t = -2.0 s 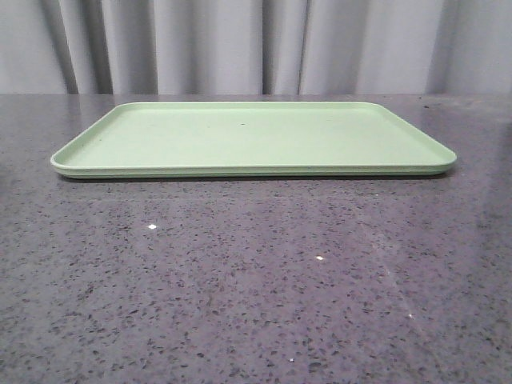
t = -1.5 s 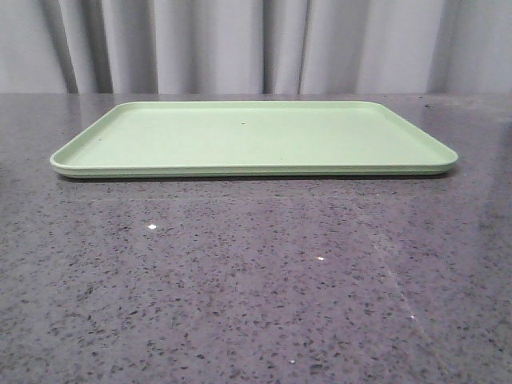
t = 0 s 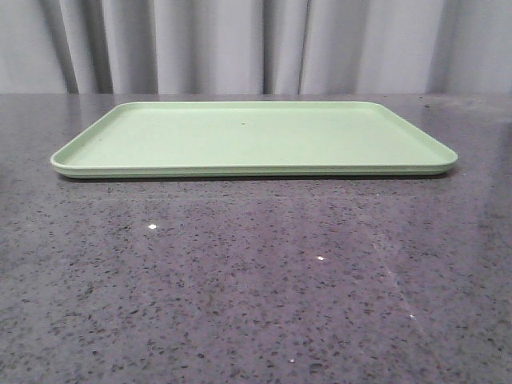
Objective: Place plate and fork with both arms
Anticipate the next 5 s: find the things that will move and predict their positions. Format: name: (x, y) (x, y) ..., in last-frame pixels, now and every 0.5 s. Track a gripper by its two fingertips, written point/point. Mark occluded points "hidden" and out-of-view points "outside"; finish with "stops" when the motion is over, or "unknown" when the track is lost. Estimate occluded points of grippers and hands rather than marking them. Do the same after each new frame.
pale pink plate: hidden hidden hidden hidden hidden hidden hidden hidden hidden (30, 145) (106, 114)

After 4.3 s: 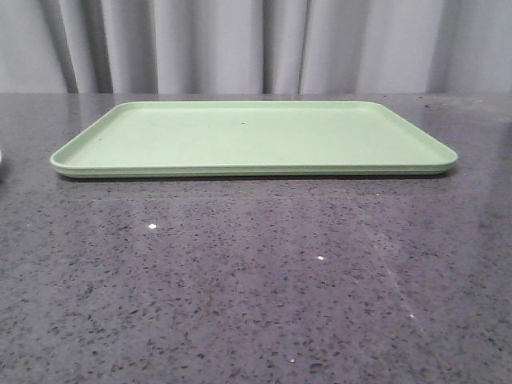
pale pink plate: (0, 158) (76, 127) (152, 96) (224, 81) (237, 107) (238, 123) stops
yellow plastic fork: hidden hidden hidden (254, 80) (263, 106) (264, 121) stops
light blue spoon: hidden hidden hidden (216, 77) (227, 104) (229, 120) stops
robot's left gripper: outside outside (12, 33)/(14, 32) (143, 71)/(145, 70) (157, 104)/(159, 102) (149, 107)/(168, 95) (117, 70)/(139, 59) (6, 27)/(34, 14) outside outside outside
robot's right gripper: outside outside outside outside outside outside outside outside outside (258, 8)/(303, 14) (244, 104)/(282, 106)

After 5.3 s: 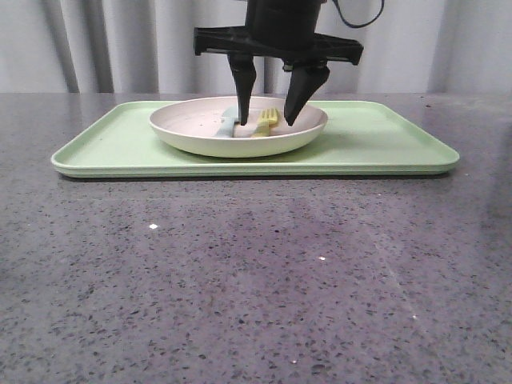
yellow plastic fork: (265, 123) (280, 110) (296, 96) (314, 85) (344, 85) (362, 103) (363, 132) stops
robot's right gripper: (248, 117)/(286, 119) (257, 131)/(282, 132) (265, 131)/(273, 131) (326, 70)/(334, 71) (363, 54)/(371, 54) (354, 102)/(362, 101) (344, 102)/(371, 101) (366, 83)/(395, 82) (440, 76)/(475, 76) outside outside

